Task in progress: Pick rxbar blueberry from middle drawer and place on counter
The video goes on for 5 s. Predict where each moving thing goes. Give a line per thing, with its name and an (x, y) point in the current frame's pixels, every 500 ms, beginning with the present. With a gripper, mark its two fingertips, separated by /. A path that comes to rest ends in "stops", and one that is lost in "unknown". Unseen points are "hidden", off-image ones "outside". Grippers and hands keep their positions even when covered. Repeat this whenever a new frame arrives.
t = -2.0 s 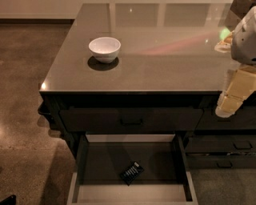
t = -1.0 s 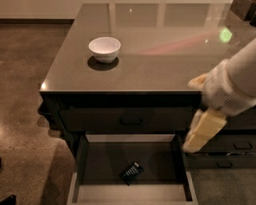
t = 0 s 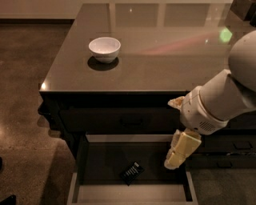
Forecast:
robot gripper: (168, 103)/(168, 167) (157, 112)/(155, 170) (149, 117)/(147, 173) (142, 124)/(140, 176) (137, 129)/(134, 176) (139, 131)/(136, 177) (146, 136)/(142, 180) (144, 141)/(141, 183) (140, 143)/(138, 184) (132, 149)/(133, 187) (129, 151)/(131, 189)

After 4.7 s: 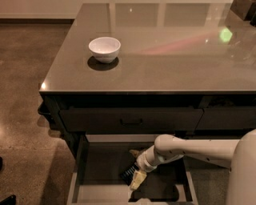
dark blue rxbar blueberry: (132, 173) (132, 173) (132, 173) (132, 173) (132, 173) (132, 172) (133, 170) (133, 165) (133, 155) (133, 153) (132, 148)
robot gripper: (130, 151)/(132, 189) (129, 152)/(131, 189) (129, 152)/(131, 189) (128, 153)/(130, 188) (128, 156)/(129, 186) (126, 158)/(128, 184) (126, 162)/(127, 180) (125, 160)/(126, 174) (125, 151)/(126, 164) (125, 149)/(126, 162) (123, 143)/(125, 157)

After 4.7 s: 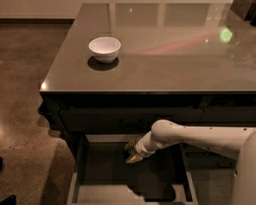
dark blue rxbar blueberry: (133, 153) (131, 145) (129, 138) (128, 134) (132, 136) (133, 123) (130, 102) (132, 101) (134, 91) (137, 78) (141, 71)
robot gripper: (125, 149)/(126, 162) (122, 141)/(125, 155) (120, 133)/(123, 148) (118, 128)/(122, 143) (122, 130)/(126, 146) (121, 117)/(127, 134) (116, 96)/(123, 115) (118, 95)/(127, 113) (121, 86)/(129, 103) (125, 73)/(133, 90) (130, 67)/(137, 83)

